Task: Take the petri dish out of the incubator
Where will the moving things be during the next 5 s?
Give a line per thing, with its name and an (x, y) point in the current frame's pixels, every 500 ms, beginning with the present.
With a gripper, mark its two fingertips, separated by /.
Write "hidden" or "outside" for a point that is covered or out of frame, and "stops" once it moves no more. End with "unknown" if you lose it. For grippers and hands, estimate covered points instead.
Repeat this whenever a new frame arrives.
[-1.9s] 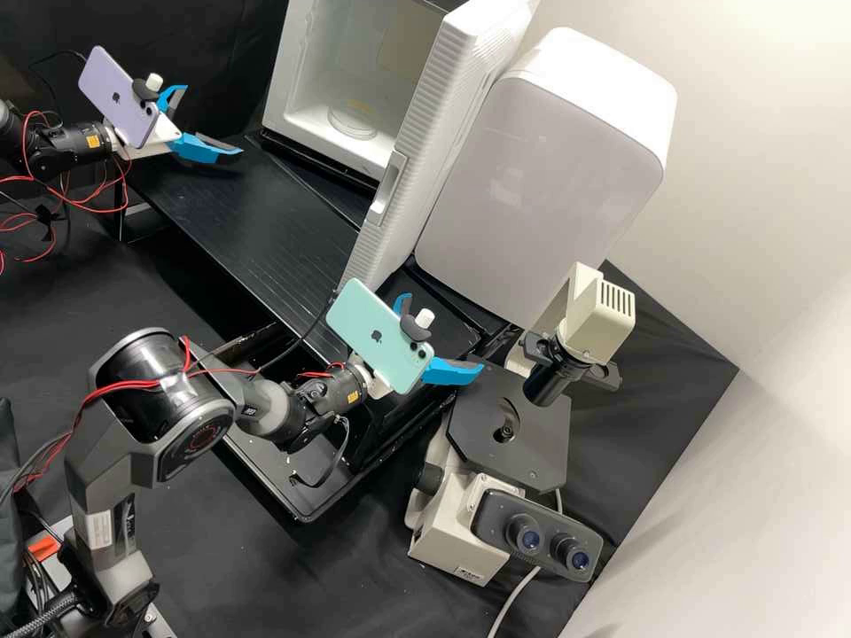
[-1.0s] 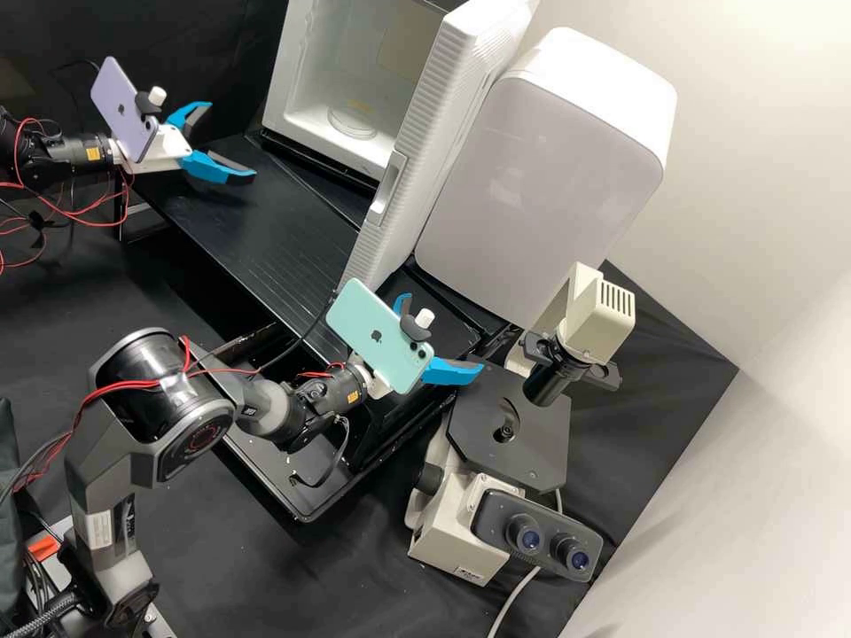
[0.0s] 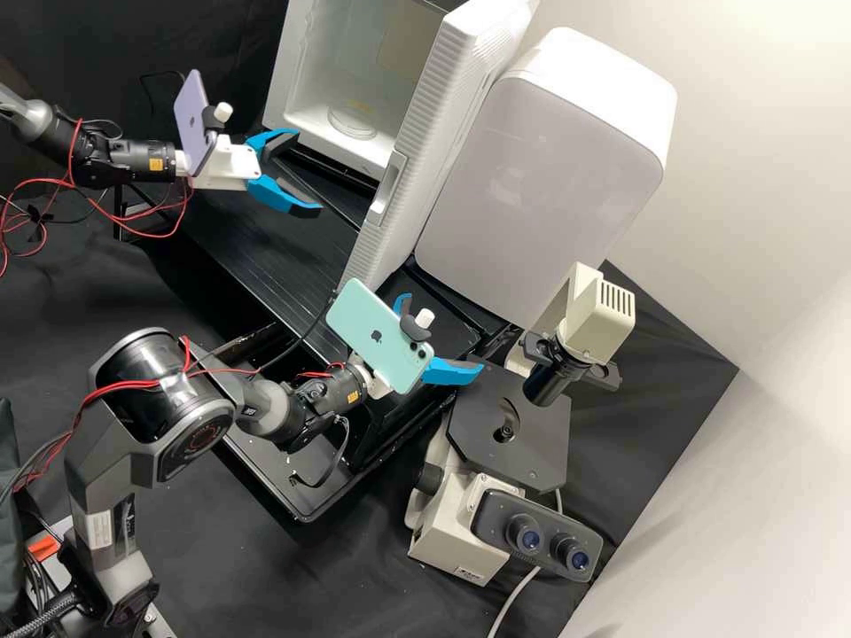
left gripper: (298, 132)/(322, 209) (319, 107)/(354, 175) (326, 96)/(369, 156) (330, 89)/(379, 140) (325, 93)/(377, 141) (324, 98)/(376, 143) (330, 97)/(380, 140) (334, 97)/(384, 138) stops

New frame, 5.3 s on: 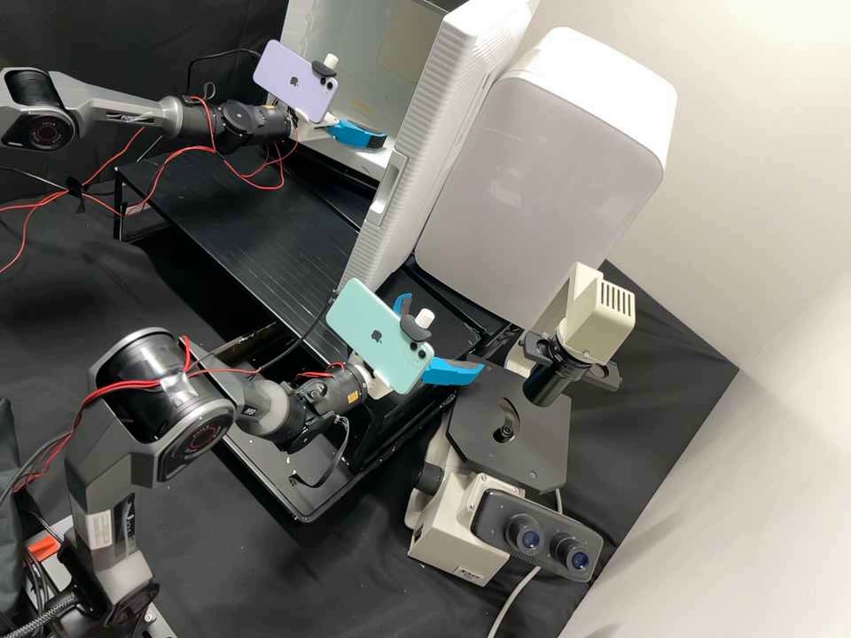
clear petri dish: (352, 122) (352, 122) (352, 122) (352, 122) (352, 122) (352, 123) (350, 128) (349, 133) (336, 142) (306, 160) (275, 179)
left gripper: (338, 93)/(387, 136) (338, 94)/(387, 136) (338, 94)/(387, 137) (339, 98)/(384, 134) (340, 100)/(382, 132) (341, 101)/(381, 134) (341, 104)/(379, 141) (340, 110)/(377, 151) (328, 117)/(362, 160) (301, 132)/(329, 182) (273, 148)/(296, 204)

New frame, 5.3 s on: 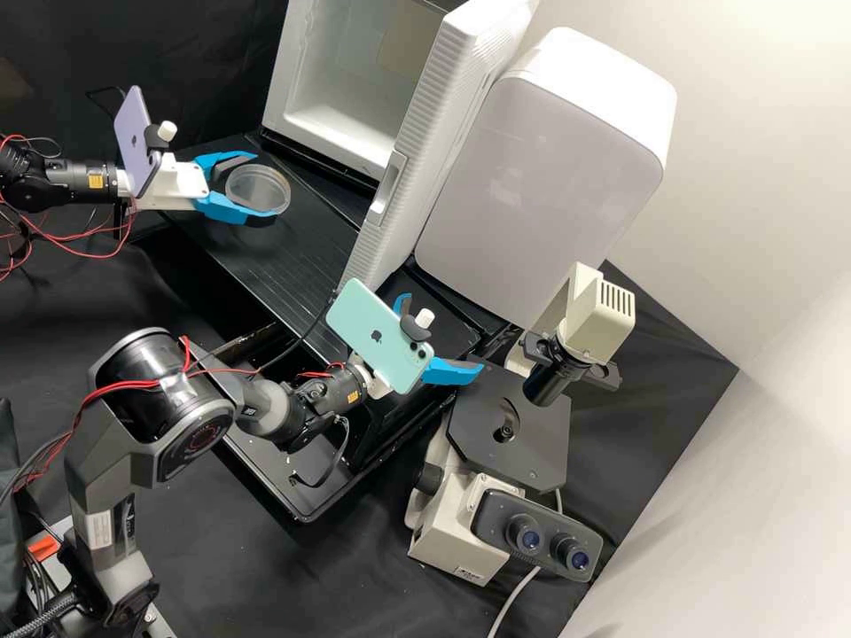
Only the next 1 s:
clear petri dish: (257, 190) (254, 210) (253, 226)
left gripper: (257, 157)/(277, 217) (255, 178)/(276, 234) (254, 195)/(275, 249)

